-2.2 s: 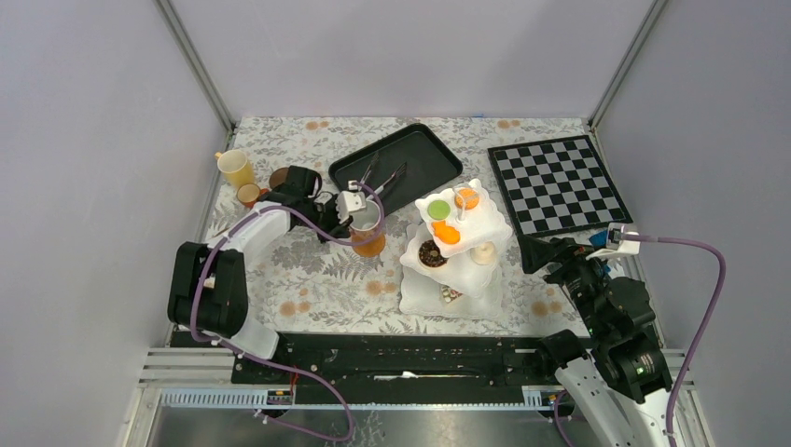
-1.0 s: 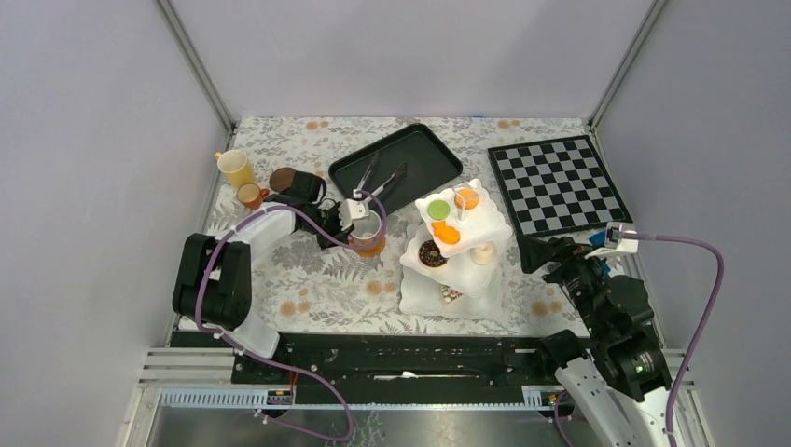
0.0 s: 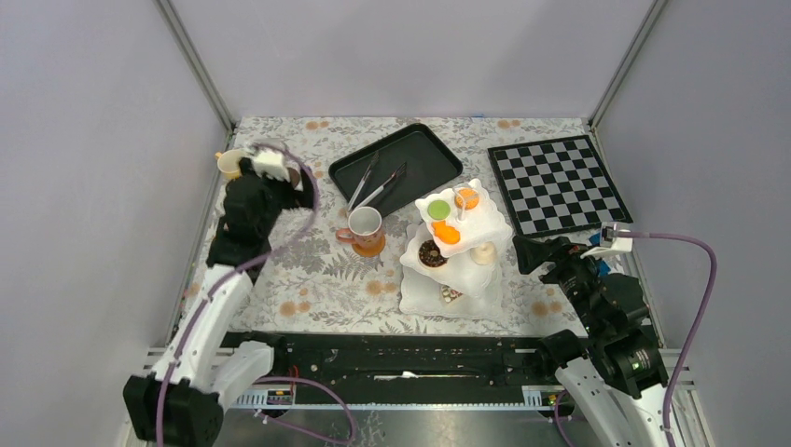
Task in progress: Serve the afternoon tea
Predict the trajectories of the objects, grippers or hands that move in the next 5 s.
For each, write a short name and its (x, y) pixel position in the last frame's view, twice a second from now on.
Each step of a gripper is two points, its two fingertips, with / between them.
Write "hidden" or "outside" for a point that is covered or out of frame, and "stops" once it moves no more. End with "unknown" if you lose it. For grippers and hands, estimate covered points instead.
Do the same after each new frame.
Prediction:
brown wooden saucer: hidden (234, 246) (234, 246) (252, 251) (313, 266) (351, 274) (360, 276) (345, 294) (339, 298) (343, 296) (357, 287)
robot's left gripper: (276, 173)/(314, 178) (214, 243)/(224, 223) (224, 242)/(224, 239) (244, 258)/(244, 258) (326, 267)/(326, 267) (361, 277)/(361, 277) (366, 275)/(366, 275) (342, 278)/(369, 255) (342, 282)/(351, 277) (346, 292)/(346, 292) (362, 281)/(362, 281)

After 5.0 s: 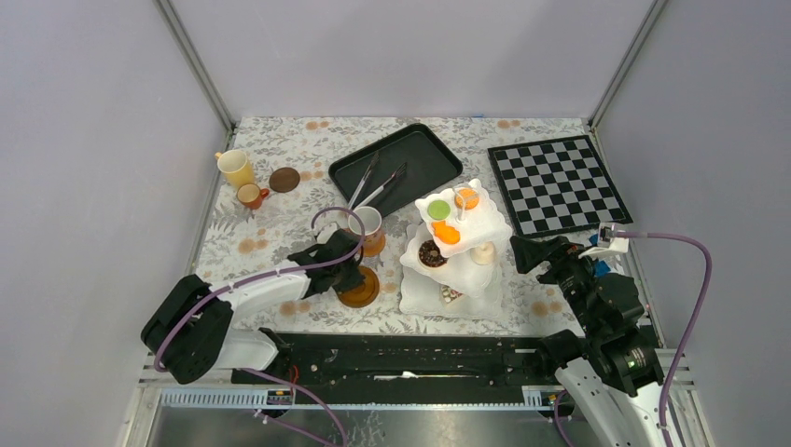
yellow mug: (236, 168) (236, 168) (236, 168) (236, 168) hidden (236, 168) (237, 167) (239, 160) (257, 183) (294, 242) (333, 265)
robot's left gripper: (362, 281)/(362, 281) (364, 280)/(366, 280) (340, 238)/(371, 230) (251, 206)/(279, 178) (212, 197)/(227, 173) (213, 187)/(225, 163) (224, 177)/(228, 166) (228, 172)/(228, 171) (228, 167)/(228, 166) (282, 255)/(282, 254) (334, 290)/(335, 288)

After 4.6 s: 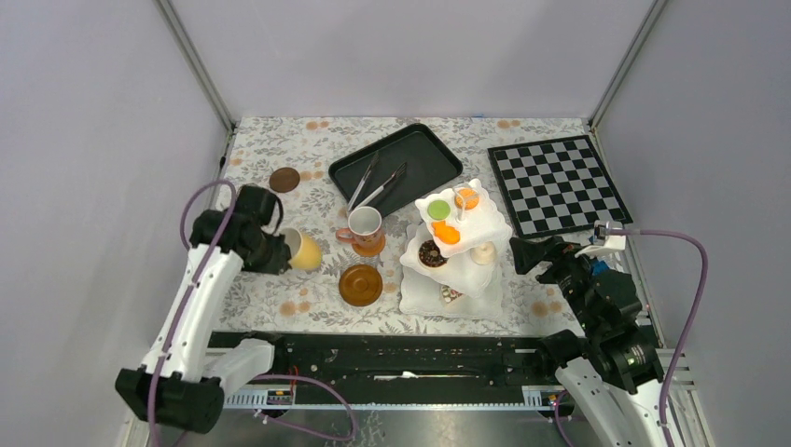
yellow mug: (299, 249) (339, 268) (355, 275) stops
robot's left gripper: (287, 265)/(288, 263) (338, 288)/(338, 287) (345, 287)/(345, 286) (345, 284)/(346, 283) (344, 284)/(344, 283) (345, 285)/(346, 284) (347, 291)/(351, 282) (344, 297)/(357, 269) (330, 265)/(354, 233) (259, 182)/(285, 160) (281, 166)/(284, 162)

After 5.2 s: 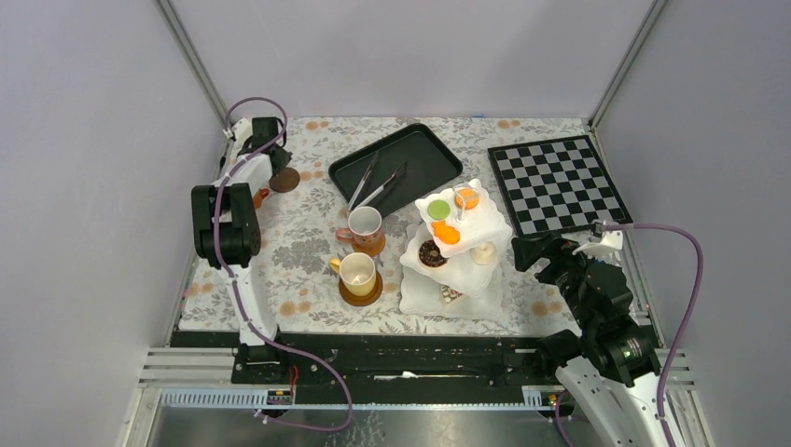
dark brown coaster: (284, 179) (284, 179) (292, 190) (305, 223) (313, 244) (314, 256) stops
robot's left gripper: (278, 165)/(282, 161) (283, 180)/(286, 176) (286, 198)/(289, 195) (304, 235)/(307, 232) (307, 255)/(310, 252) (306, 265)/(310, 261) (268, 209)/(295, 184) (255, 228)/(256, 197) (260, 219)/(253, 192) (258, 209)/(255, 202) (256, 215)/(256, 213)

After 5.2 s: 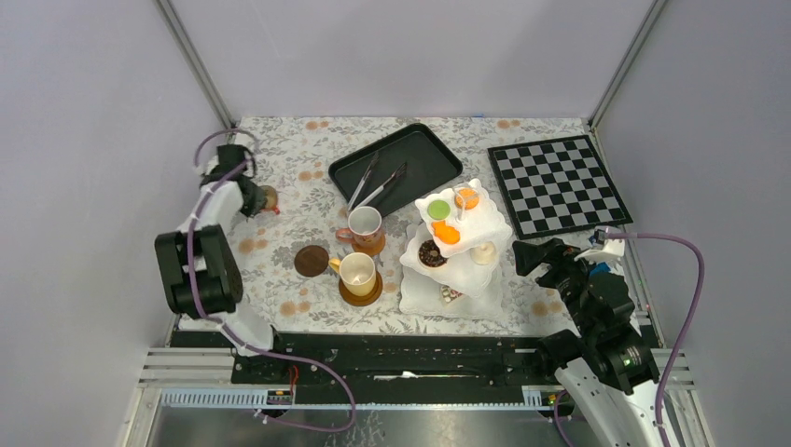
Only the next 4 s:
small orange cup: (266, 199) (294, 221) (308, 236) (309, 246) (309, 252) stops
robot's left gripper: (261, 209)/(262, 208) (285, 217)/(286, 218) (303, 230)/(304, 230) (303, 241)/(304, 241) (303, 250)/(304, 250) (302, 251)/(303, 252) (295, 249)/(311, 257) (285, 215)/(317, 227) (252, 135)/(291, 133)
robot's right gripper: (516, 241)/(547, 248) (514, 243)/(544, 249) (511, 244)/(541, 249) (510, 245)/(540, 250) (509, 246)/(539, 250) (508, 246)/(538, 250) (507, 247)/(537, 250) (520, 239)/(552, 243) (574, 206)/(619, 214)

